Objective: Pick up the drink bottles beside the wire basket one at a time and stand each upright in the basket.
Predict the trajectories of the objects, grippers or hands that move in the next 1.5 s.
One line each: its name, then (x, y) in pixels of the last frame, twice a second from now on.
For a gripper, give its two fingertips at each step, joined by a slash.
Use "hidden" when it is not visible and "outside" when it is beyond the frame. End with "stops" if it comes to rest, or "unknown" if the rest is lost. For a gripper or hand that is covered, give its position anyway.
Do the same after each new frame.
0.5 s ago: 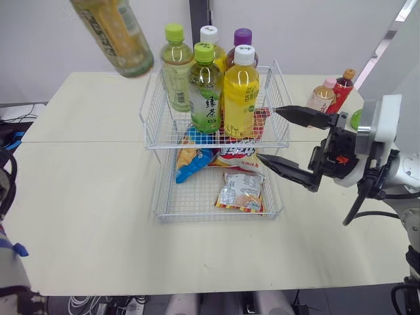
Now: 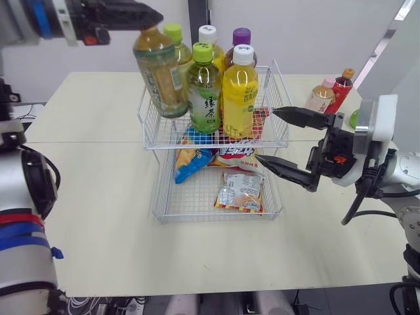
amber tea bottle with dark green label and white cap: (162, 70) (171, 91) stops
left gripper: (163, 18)/(157, 12) (178, 50)/(170, 41) (163, 39)/(148, 23) (152, 30)/(131, 9)

